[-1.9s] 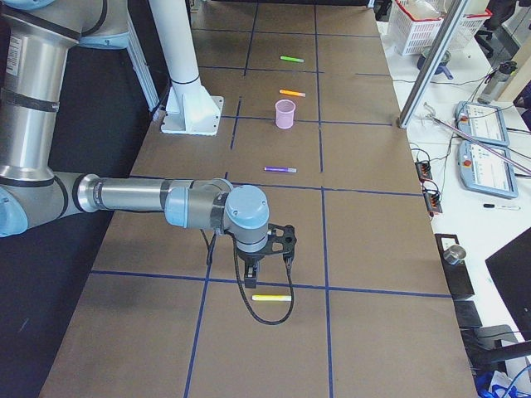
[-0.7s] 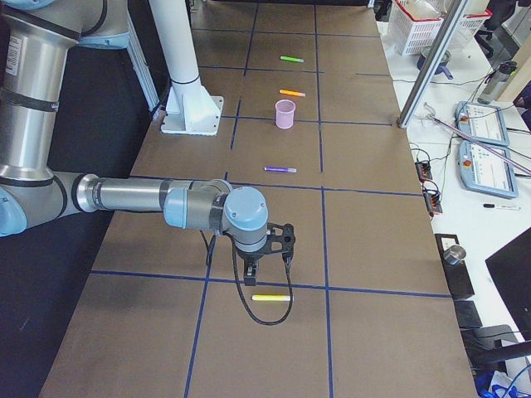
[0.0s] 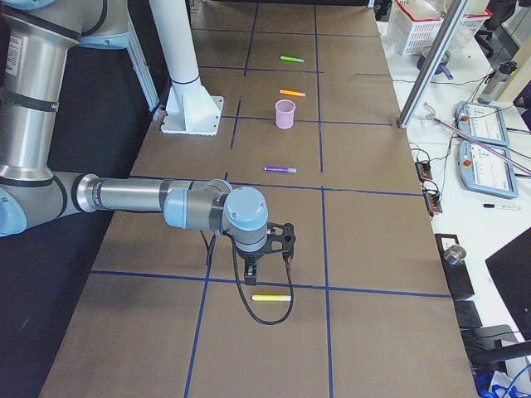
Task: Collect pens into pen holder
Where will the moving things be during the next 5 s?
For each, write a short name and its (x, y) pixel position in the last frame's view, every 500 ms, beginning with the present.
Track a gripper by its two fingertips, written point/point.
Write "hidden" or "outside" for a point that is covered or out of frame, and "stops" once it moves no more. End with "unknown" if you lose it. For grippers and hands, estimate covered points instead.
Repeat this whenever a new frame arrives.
robot's left gripper: outside (290, 1)/(286, 5) (301, 24)/(297, 28) (299, 43)/(295, 50) (293, 53)/(289, 60) (294, 56)/(290, 63) (294, 57)/(291, 64) (293, 60)/(291, 65) (293, 62)/(291, 65) (296, 63)/(295, 65) (300, 62)/(299, 63)

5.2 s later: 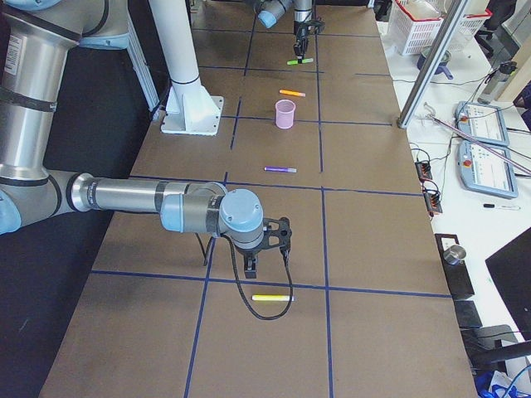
green highlighter pen: (300, 61) (295, 76) (290, 90) (288, 100) (287, 110) stops
robot's left gripper: (301, 64)/(300, 65) (299, 79)/(297, 80) (292, 93)/(291, 94) (292, 96)/(291, 98) (294, 95)/(292, 97) (295, 94)/(288, 101) (300, 87)/(293, 95) (300, 63)/(296, 72) (295, 51)/(290, 61) stops
robot's right gripper: (253, 240)/(253, 270) (254, 239)/(254, 269) (254, 239)/(254, 269) (253, 239)/(253, 269) (253, 239)/(253, 269) (253, 239)/(253, 269) (252, 242)/(253, 271) (261, 255)/(263, 283) (272, 279)/(273, 306) (273, 284)/(273, 310) (271, 292)/(271, 308)

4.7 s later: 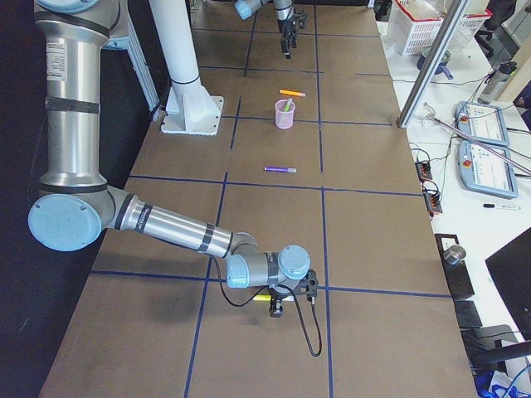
yellow highlighter pen: (273, 298) (273, 298) (275, 293) (277, 286) (282, 268) (293, 209) (292, 170) (292, 130) (291, 93) (291, 101) (290, 109)
robot's right gripper: (273, 286)/(272, 310) (271, 293)/(271, 307) (271, 293)/(271, 305) (274, 293)/(274, 298) (281, 269)/(282, 274) (292, 207)/(293, 211) (299, 150)/(300, 154) (296, 112)/(296, 115) (292, 92)/(292, 96) (290, 95)/(290, 98) (292, 96)/(292, 101)

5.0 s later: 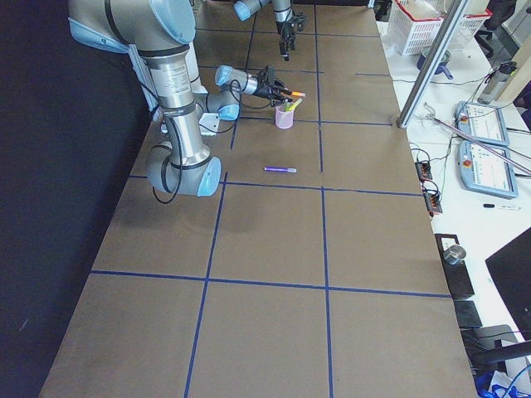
robot's left gripper: (293, 53)/(287, 62) (295, 63)/(289, 73) (294, 75)/(288, 84) (296, 81)/(290, 91) (297, 84)/(291, 93) (297, 89)/(293, 96) (296, 92)/(293, 98) (295, 94)/(293, 96) (294, 94)/(293, 96) (297, 87)/(296, 89) (296, 85)/(296, 87)
robot's right gripper: (292, 95)/(292, 101) (289, 84)/(290, 101) (281, 89)/(282, 108) (277, 106)/(278, 125) (280, 119)/(279, 138) (282, 123)/(281, 144) (286, 124)/(283, 145) (286, 123)/(283, 144) (288, 120)/(285, 143) stops

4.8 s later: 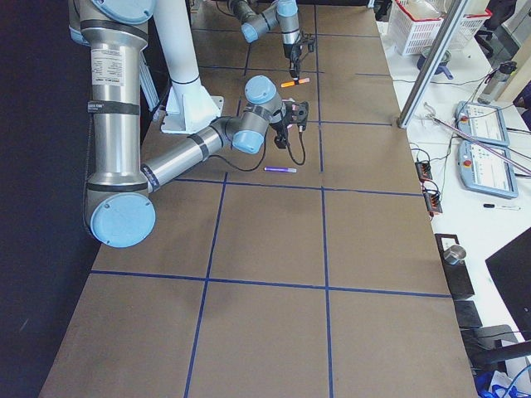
orange highlighter pen: (295, 82) (293, 85) (292, 88) (291, 89) (291, 90) (287, 107) hidden hidden hidden hidden hidden
robot's left gripper: (297, 85)/(297, 86) (295, 88)/(294, 90) (295, 88)/(295, 89) (293, 91)/(292, 92) (293, 90)/(292, 92) (291, 88)/(289, 94) (292, 79)/(288, 85) (301, 70)/(298, 75) (302, 60)/(298, 67) stops
robot's right gripper: (291, 122)/(288, 145) (293, 124)/(289, 146) (293, 126)/(290, 148) (294, 127)/(290, 149) (294, 127)/(290, 149) (294, 126)/(290, 148) (293, 134)/(289, 155) (288, 145)/(285, 163) (284, 152)/(282, 168) (284, 157)/(283, 172) (281, 160)/(280, 173)

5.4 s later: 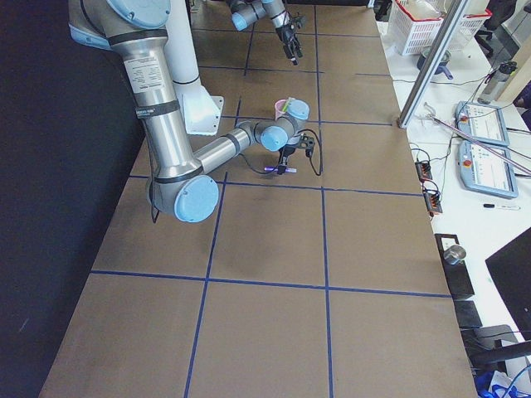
purple highlighter pen: (280, 169) (280, 168) (280, 166) (282, 152) (285, 129) (288, 109) (287, 103) (287, 102) (286, 108) stops
robot's right gripper: (281, 162)/(279, 174) (280, 165)/(279, 176) (280, 164)/(279, 172) (280, 162)/(280, 165) (285, 134)/(285, 137) (290, 107)/(289, 110) (290, 98)/(289, 102) (290, 99)/(290, 102) (290, 100)/(289, 105) (289, 96)/(287, 105) (287, 95)/(285, 103)

